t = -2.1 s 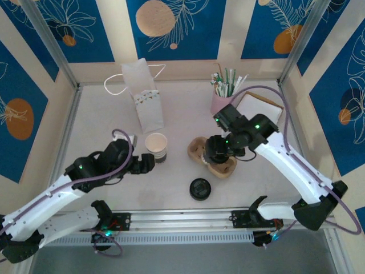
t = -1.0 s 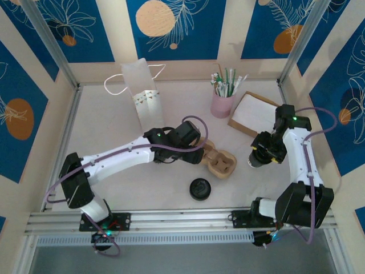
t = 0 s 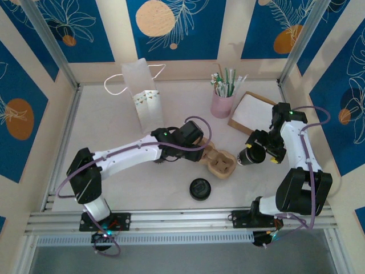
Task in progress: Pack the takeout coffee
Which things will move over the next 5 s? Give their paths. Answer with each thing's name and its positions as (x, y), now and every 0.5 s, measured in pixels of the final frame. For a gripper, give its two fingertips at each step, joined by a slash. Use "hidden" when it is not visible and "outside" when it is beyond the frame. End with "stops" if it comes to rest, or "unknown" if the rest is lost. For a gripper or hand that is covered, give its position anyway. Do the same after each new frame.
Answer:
lidded black coffee cup: (252, 155) (248, 153) (244, 151) stops
stack of paper cups: (157, 148) (157, 148) (157, 148) (156, 147) (153, 144) (146, 145) (138, 147) stops
brown pulp cup carrier: (212, 157) (212, 157) (212, 157) (212, 157) (212, 157) (212, 157) (208, 154) (203, 140) (207, 136) (206, 137) (204, 143)
brown pulp cup carrier: (212, 159) (212, 159) (212, 159) (212, 159) (212, 159) (212, 158) (208, 156) (203, 142) (207, 138) (206, 139) (204, 145)
robot's left gripper: (185, 148)/(198, 152) (183, 148)/(195, 153) (178, 149)/(186, 151) (175, 144)/(182, 146) (172, 140)/(179, 142) (165, 139)/(172, 141) (156, 141)/(163, 142) (154, 142)/(162, 143) (155, 143)/(163, 144) (157, 144)/(165, 145) (160, 145)/(167, 146)
robot's right gripper: (251, 147)/(270, 159) (245, 145)/(265, 155) (238, 133)/(260, 142) (208, 159)/(227, 159) (202, 154)/(216, 156) (204, 155)/(218, 158) (200, 153)/(213, 157) (197, 137)/(209, 141) (195, 131)/(213, 136) (189, 138)/(208, 142) (186, 140)/(205, 146)

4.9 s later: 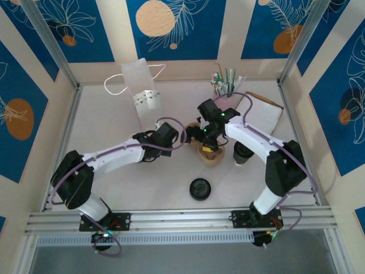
stack of paper cups: (137, 147) (135, 147) (129, 144) (126, 143) (122, 143) (126, 144) (132, 145) (138, 146) (159, 146) (175, 143) (185, 138)
robot's left gripper: (159, 145)/(167, 146) (166, 147)/(173, 147) (150, 145)/(158, 145) (150, 146)/(158, 146) (133, 145)/(152, 144) (117, 146)/(136, 142) (124, 144)/(137, 141) (132, 155)/(144, 155) (149, 151)/(161, 158) (167, 146)/(178, 157) (173, 137)/(189, 153)
robot's right gripper: (184, 143)/(203, 148) (198, 133)/(213, 138) (196, 136)/(211, 142) (195, 137)/(210, 142) (192, 143)/(207, 147) (192, 146)/(209, 150) (191, 149)/(208, 153) (175, 142)/(192, 151) (177, 128)/(192, 142) (183, 134)/(192, 143) (196, 142)/(196, 142)

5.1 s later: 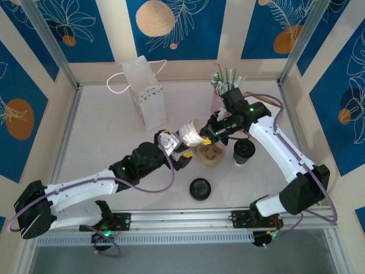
stack of paper cups: (186, 136) (244, 122) (279, 140) (281, 156) (285, 158) stops
stack of black lids: (200, 189) (200, 189) (200, 189) (200, 189) (200, 189) (200, 189) (201, 189) (203, 188) (209, 184) (216, 180) (217, 179)
robot's left gripper: (174, 135)/(191, 151) (170, 134)/(187, 149) (166, 138)/(183, 152) (164, 138)/(182, 151) (164, 139)/(182, 151) (161, 141)/(179, 153) (175, 180)/(186, 188) (181, 192)/(192, 197) (183, 192)/(194, 198) (210, 184)/(221, 191) (208, 179)/(221, 187)
robot's right gripper: (199, 139)/(199, 140) (255, 128)/(255, 129) (289, 147)/(290, 150) (292, 162)/(293, 164) (293, 161)/(296, 167) (300, 137)/(310, 160) (253, 122)/(273, 137) (233, 127)/(252, 136) (230, 130)/(249, 139) (229, 131)/(247, 140) (228, 132)/(246, 140)

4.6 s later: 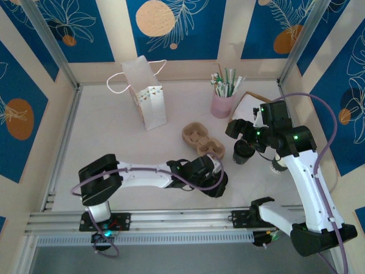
robot's left gripper: (210, 183)/(222, 190) (203, 170)/(218, 180) (169, 144)/(188, 149) (166, 144)/(185, 147) (166, 143)/(183, 142) (181, 137)/(190, 133) (182, 133)/(189, 127) stops
robot's right gripper: (229, 131)/(247, 140) (227, 132)/(244, 139) (212, 131)/(225, 136) (205, 132)/(217, 137) (199, 136)/(211, 139) (204, 131)/(212, 134) stops

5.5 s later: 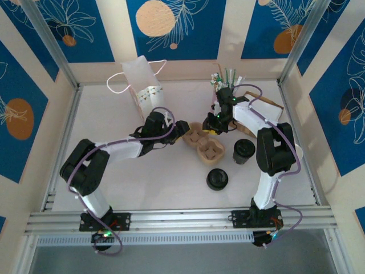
robot's left gripper: (183, 134)/(190, 128) (182, 136)/(190, 130) (183, 137)/(190, 130) (184, 136)/(191, 129) (186, 135)/(193, 128) (187, 135)/(194, 128) (189, 135)/(195, 128) stops
robot's right gripper: (204, 130)/(209, 132) (204, 130)/(208, 132) (204, 130)/(208, 132) (204, 130)/(208, 132) (202, 131)/(206, 133) (200, 130)/(207, 133) (199, 127)/(209, 131) (201, 134)/(214, 137) (202, 135)/(212, 136) (201, 141)/(210, 140) (201, 143)/(210, 140)

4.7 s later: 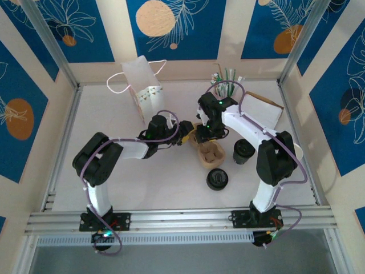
brown pulp cup carrier: (206, 144) (206, 144) (206, 144) (206, 144) (206, 144) (206, 143) (207, 140) (210, 133) (213, 130) (217, 134) (216, 134)
robot's left gripper: (191, 135)/(196, 128) (192, 135)/(196, 128) (192, 135)/(196, 128) (192, 135)/(196, 128) (192, 135)/(196, 128) (192, 135)/(196, 128) (192, 135)/(196, 128) (185, 128)/(193, 119) (131, 95)/(148, 86) (127, 84)/(141, 77) (125, 88)/(138, 82)
robot's right gripper: (201, 142)/(210, 140) (200, 143)/(209, 141) (200, 144)/(210, 140) (202, 143)/(211, 140) (203, 144)/(210, 142) (203, 144)/(209, 142) (203, 141)/(210, 139) (207, 132)/(214, 130) (210, 128)/(217, 127) (214, 133)/(221, 133) (212, 133)/(219, 133)

